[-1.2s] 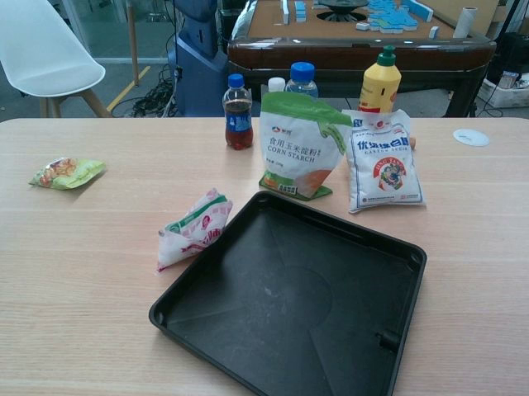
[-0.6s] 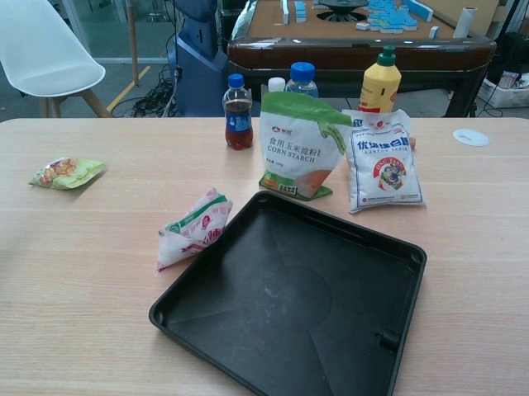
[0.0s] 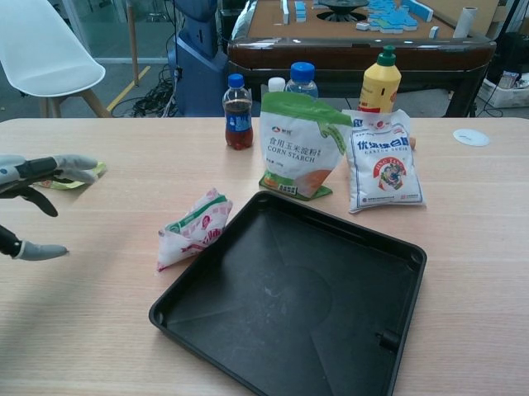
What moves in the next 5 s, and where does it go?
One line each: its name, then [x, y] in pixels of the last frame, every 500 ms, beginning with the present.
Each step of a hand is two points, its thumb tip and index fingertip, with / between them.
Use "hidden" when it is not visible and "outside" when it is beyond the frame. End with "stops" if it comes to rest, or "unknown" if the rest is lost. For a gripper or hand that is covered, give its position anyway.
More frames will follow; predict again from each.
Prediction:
small white and pink seasoning bag: [193, 231] [193, 231] [193, 231] [194, 231] [193, 232] [184, 216] [178, 197] [181, 221] [179, 250] [174, 261] [181, 238]
five-fingered robot hand: [66, 251]/[96, 163] [134, 254]/[156, 173] [177, 257]/[194, 182] [198, 256]/[207, 190] [209, 251]/[205, 199] [195, 233]/[200, 190] [176, 213]/[200, 177] [175, 220]/[202, 192] [179, 237]/[200, 211] [175, 247]/[198, 223] [179, 233]/[199, 205]

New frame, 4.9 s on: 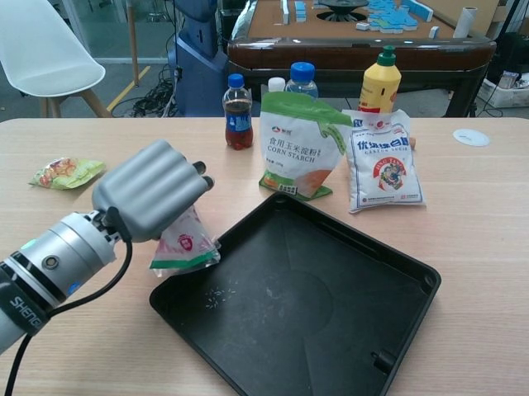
small white and pink seasoning bag: [182, 240] [177, 229] [185, 218] [185, 214] [193, 224] [198, 222] [196, 216] [199, 224] [200, 232] [196, 230] [194, 235]
black square tray: [297, 305] [297, 305] [297, 305] [297, 305] [300, 307] [300, 307] [300, 307] [305, 309] [309, 312] stops
five-fingered robot hand: [180, 230]/[201, 202] [179, 240]/[192, 210] [203, 236]/[202, 191] [203, 231]/[202, 183] [206, 241]/[232, 184] [202, 233]/[228, 177] [197, 219]/[217, 167] [195, 228]/[215, 179] [191, 231]/[213, 181] [173, 217]/[198, 165] [149, 198]/[176, 143]

